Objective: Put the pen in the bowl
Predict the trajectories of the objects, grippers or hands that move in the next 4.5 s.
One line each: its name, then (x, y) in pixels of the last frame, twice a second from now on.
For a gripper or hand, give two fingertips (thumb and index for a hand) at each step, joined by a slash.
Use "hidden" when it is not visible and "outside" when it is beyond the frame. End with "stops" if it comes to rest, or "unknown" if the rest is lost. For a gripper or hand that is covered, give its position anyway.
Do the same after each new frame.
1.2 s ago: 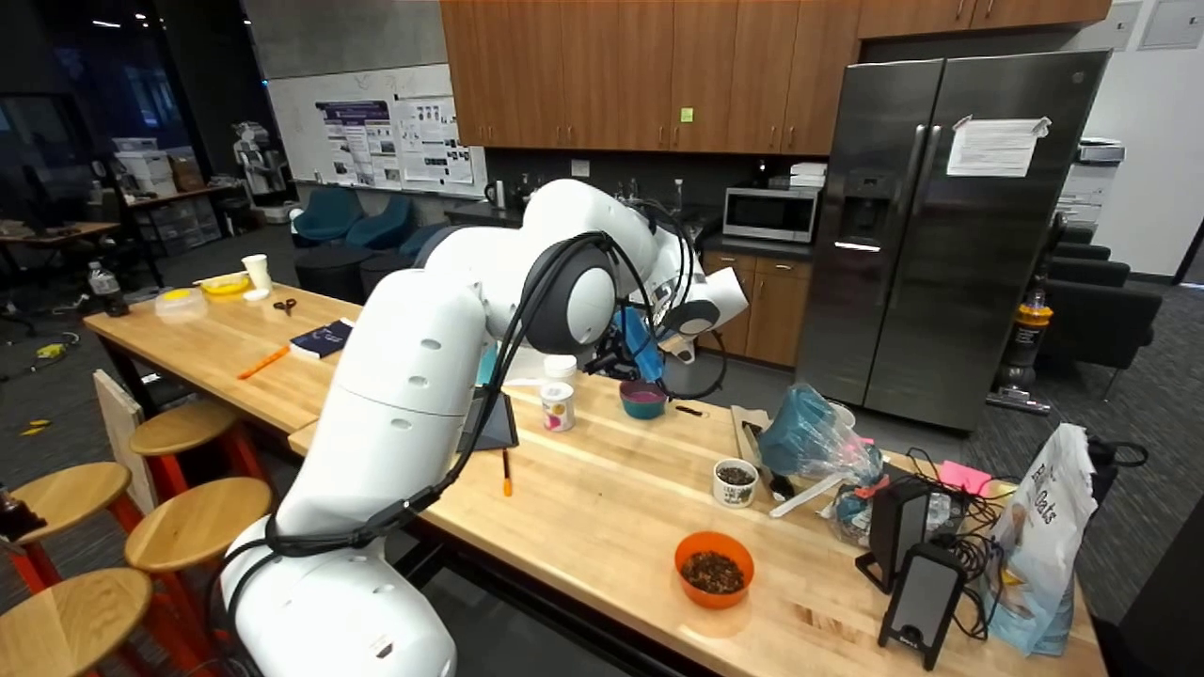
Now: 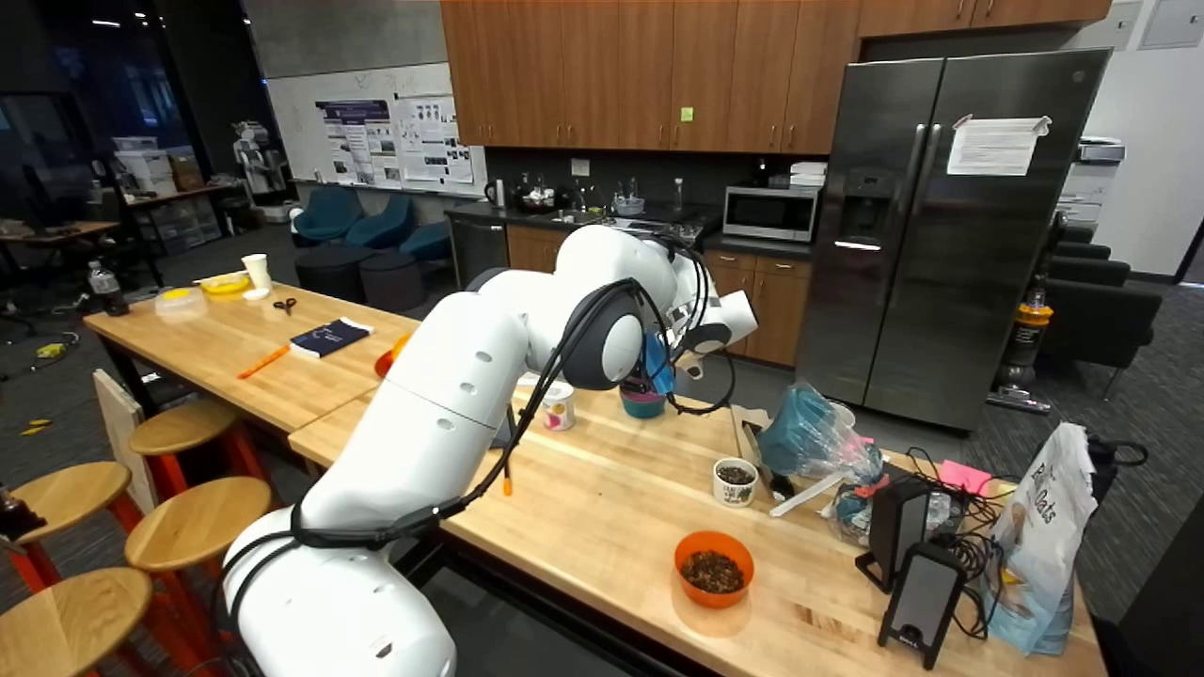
human hand: outside outside outside outside outside outside (1165, 211)/(1157, 218) (1037, 244)/(1032, 251) (863, 289)/(862, 296) (689, 334)/(692, 341)
gripper: (600, 383)/(598, 378) (603, 388)/(601, 382) (604, 390)/(602, 385) (607, 390)/(605, 385) (611, 390)/(609, 385) (615, 397)/(610, 382) (623, 404)/(610, 371) (614, 391)/(595, 358) (580, 362)/(552, 335) (577, 376)/(544, 358)

